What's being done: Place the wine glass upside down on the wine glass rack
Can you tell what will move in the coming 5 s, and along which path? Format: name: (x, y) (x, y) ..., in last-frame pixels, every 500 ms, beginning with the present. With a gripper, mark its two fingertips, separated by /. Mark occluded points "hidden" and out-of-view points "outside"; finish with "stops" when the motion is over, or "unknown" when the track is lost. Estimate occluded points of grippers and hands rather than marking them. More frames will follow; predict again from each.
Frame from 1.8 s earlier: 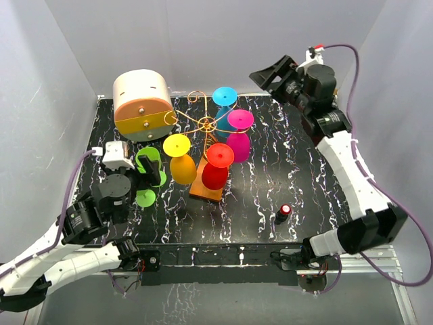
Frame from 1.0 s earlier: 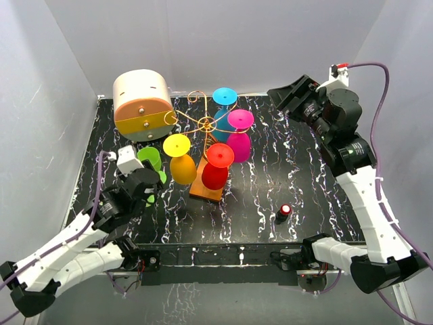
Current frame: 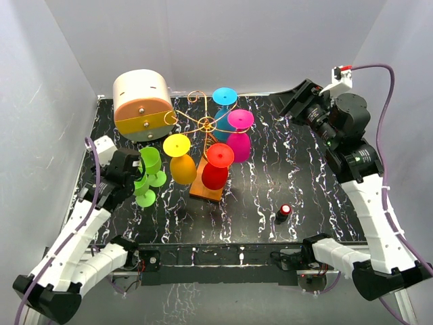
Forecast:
green wine glass: (141, 187) (140, 186) (134, 176) (107, 150) (87, 122) (92, 112) (99, 110) (111, 119) (118, 125) (122, 130) (122, 134)
robot's left gripper: (112, 179)/(127, 170) (120, 185)/(126, 182) (119, 177)/(119, 177) (85, 151)/(86, 150) (63, 124)/(64, 123) (74, 112)/(74, 112) (77, 113)/(77, 113) (88, 120)/(88, 119) (92, 124)/(92, 124) (96, 129)/(97, 129) (97, 136)/(98, 136)
robot's right gripper: (271, 95)/(286, 101) (274, 95)/(289, 101) (268, 97)/(283, 101) (262, 99)/(274, 100) (253, 93)/(257, 94) (203, 103)/(205, 105) (160, 105)/(164, 111) (141, 114)/(145, 123) (137, 107)/(139, 117) (134, 110)/(136, 118) (133, 109)/(133, 112)

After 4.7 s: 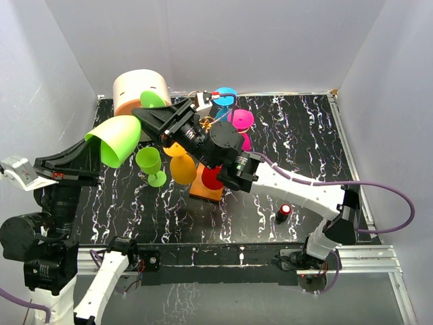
green wine glass: (122, 133) (122, 135) (127, 132) (133, 165) (140, 171) (144, 170) (145, 171) (146, 171) (145, 170) (133, 163) (132, 159)
robot's left gripper: (99, 132)/(99, 132) (95, 138)/(103, 140) (80, 163)/(103, 167) (50, 186)/(73, 190) (98, 168)/(112, 168) (116, 164)/(123, 166) (121, 159)/(124, 157) (132, 158)/(133, 156) (135, 158)/(135, 157) (119, 150)/(119, 150) (117, 148)/(117, 147)
robot's right gripper: (133, 110)/(134, 116) (133, 109)/(133, 111) (138, 105)/(139, 107) (130, 139)/(132, 138) (130, 163)/(131, 159) (138, 163)/(139, 159) (138, 168)/(139, 164) (138, 169)/(139, 165) (137, 169)/(138, 165) (138, 178)/(146, 150) (162, 171)/(173, 141)

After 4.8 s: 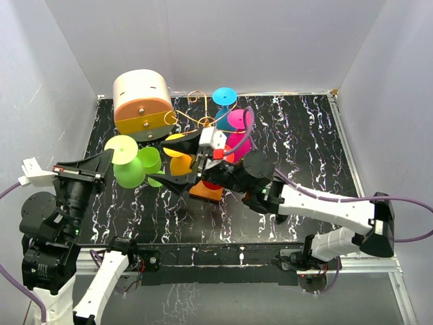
green wine glass: (126, 162) (145, 153) (152, 145) (160, 137) (170, 130) (176, 130) (175, 123) (170, 121) (167, 125) (171, 134) (170, 134)
robot's left gripper: (112, 148)/(112, 148) (131, 136)/(131, 136) (140, 128)/(140, 127) (151, 119)/(151, 119) (160, 116)/(160, 116) (165, 114)/(166, 114) (167, 106)/(167, 106) (164, 103)/(165, 102) (160, 108)/(160, 107) (165, 117)/(165, 116) (165, 119)/(166, 118)
robot's right gripper: (149, 173)/(160, 144) (192, 173)/(200, 140) (194, 176)/(202, 147) (219, 150)/(237, 136) (230, 144)/(250, 136) (231, 145)/(251, 137) (234, 145)/(253, 138) (235, 145)/(254, 138) (233, 145)/(252, 138) stops

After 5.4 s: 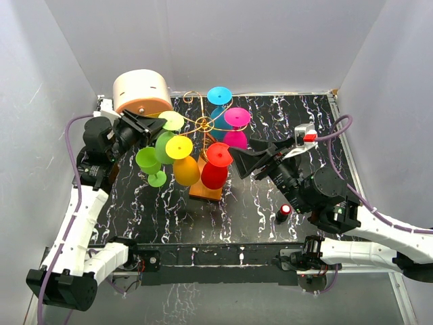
green wine glass: (150, 165) (150, 165) (150, 165) (150, 165) (150, 165) (154, 164) (143, 158) (117, 144) (96, 129) (91, 121) (96, 120)
robot's left gripper: (164, 124)/(165, 120) (158, 138)/(163, 129) (129, 146)/(141, 136) (134, 176)/(144, 168) (135, 170)/(143, 164) (139, 166)/(140, 165) (130, 165)/(131, 165) (100, 151)/(100, 150) (75, 141)/(75, 140) (75, 137)/(75, 137) (75, 135)/(76, 135)
robot's right gripper: (230, 147)/(249, 139) (225, 147)/(244, 139) (220, 147)/(240, 138) (220, 147)/(239, 138) (219, 150)/(238, 139) (220, 151)/(237, 138) (224, 146)/(242, 136) (205, 141)/(223, 131) (152, 127)/(166, 124) (118, 124)/(125, 133) (116, 112)/(119, 124)

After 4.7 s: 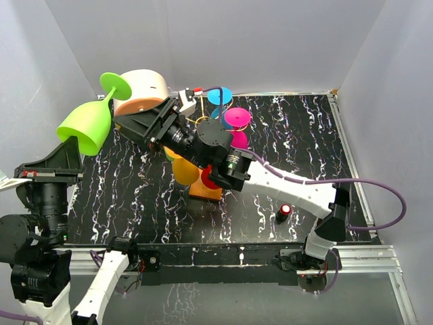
green wine glass: (91, 119) (99, 121) (107, 122) (107, 125) (112, 125) (117, 123) (120, 125) (120, 130) (119, 136) (119, 141) (118, 137)
robot's left gripper: (73, 135)/(73, 135) (79, 135)/(79, 135) (88, 134)/(88, 134) (90, 138)/(91, 138) (80, 160)/(94, 158) (64, 185)/(78, 183) (90, 155)/(91, 147) (98, 132)/(91, 121) (107, 128)/(105, 124) (110, 130)/(109, 128) (107, 128)/(107, 127)
robot's right gripper: (115, 118)/(120, 128) (120, 105)/(123, 117) (124, 101)/(126, 109) (119, 99)/(119, 102) (122, 99)/(122, 100) (123, 96)/(124, 95) (116, 116)/(118, 113) (113, 124)/(115, 120) (111, 133)/(112, 129) (111, 139)/(111, 134) (114, 154)/(119, 125)

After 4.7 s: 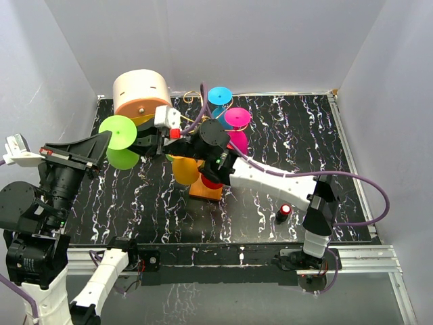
green wine glass: (120, 142) (117, 134) (120, 123) (145, 109) (161, 105) (172, 106) (178, 109) (187, 111) (191, 103) stops
robot's left gripper: (111, 130)/(111, 130) (100, 124)/(100, 124) (111, 111)/(112, 110) (138, 92)/(138, 91) (159, 88)/(160, 88) (168, 91)/(168, 91) (173, 96)/(173, 96) (184, 97)/(185, 96) (188, 86)/(188, 85) stops
robot's right gripper: (111, 140)/(112, 136) (127, 158)/(135, 122) (179, 151)/(190, 124) (215, 165)/(225, 144) (216, 166)/(226, 145) (223, 165)/(232, 146) (228, 167)/(237, 148) stops

